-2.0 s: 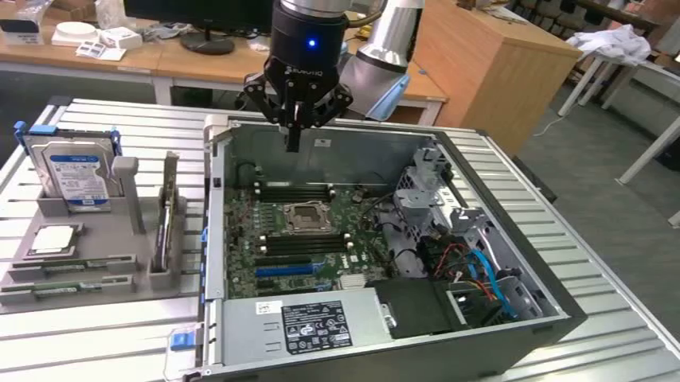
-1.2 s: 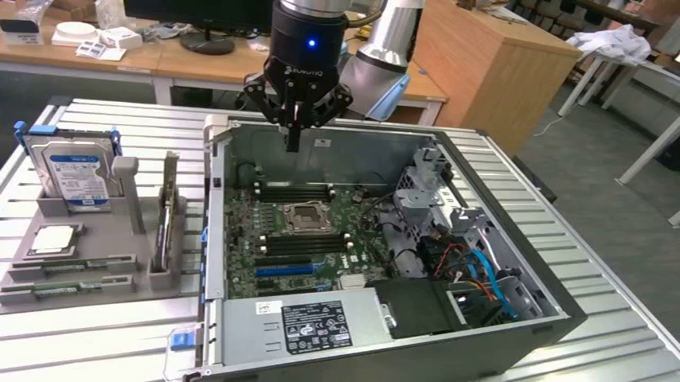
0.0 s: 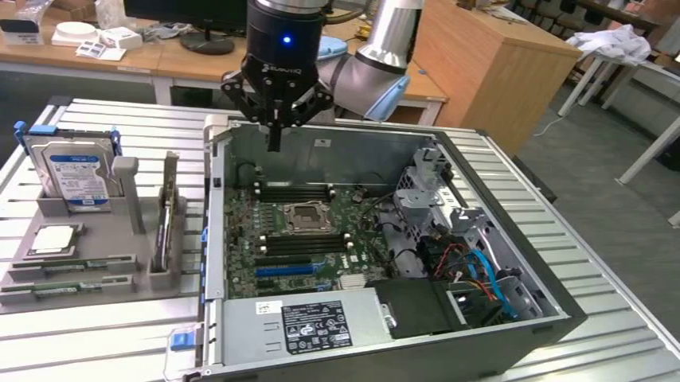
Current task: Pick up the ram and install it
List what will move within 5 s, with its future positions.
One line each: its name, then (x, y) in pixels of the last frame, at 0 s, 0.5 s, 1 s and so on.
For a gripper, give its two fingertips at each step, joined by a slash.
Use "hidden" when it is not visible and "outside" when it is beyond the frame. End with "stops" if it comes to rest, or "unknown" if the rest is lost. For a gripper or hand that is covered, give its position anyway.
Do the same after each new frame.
gripper: (274, 147)/(273, 147) (263, 146)/(263, 146) (254, 146)/(253, 146) (244, 146)/(244, 146) (236, 146)/(235, 146) (226, 146)/(226, 146) (215, 146)/(215, 146) (205, 146)/(204, 146) (195, 146)/(194, 146) (185, 146)/(185, 146) (176, 146)/(175, 146)

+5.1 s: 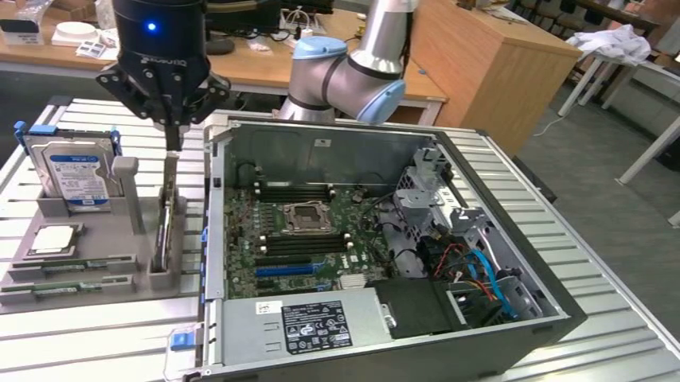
gripper: (174, 146)/(174, 146) (164, 146)/(164, 146) (154, 146)/(154, 146) (145, 146)/(144, 146) (135, 146)/(135, 146) (126, 146)/(125, 146) (115, 146)/(114, 146) (105, 146)/(105, 146) (94, 146)/(94, 146) (83, 146)/(82, 146) (72, 146)/(71, 146)

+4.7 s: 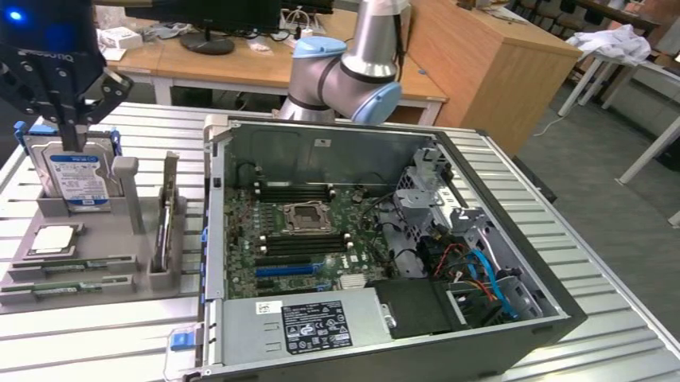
gripper: (79, 146)/(78, 146) (68, 146)/(68, 146) (66, 146)/(66, 146) (66, 146)/(66, 146) (66, 146)/(66, 146) (67, 146)/(66, 146) (66, 146)/(66, 146) (66, 146)/(65, 146) (66, 146)/(65, 146) (63, 146)/(63, 146) (60, 146)/(59, 146)

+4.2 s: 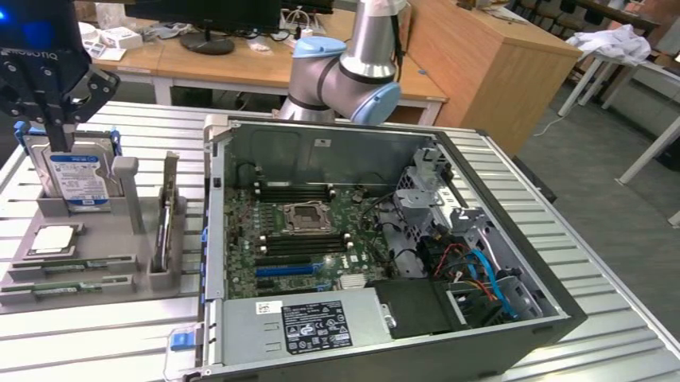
gripper: (66, 146)/(65, 146) (60, 146)/(60, 146) (59, 146)/(59, 146) (58, 147)/(57, 147) (56, 151)/(55, 151) stops

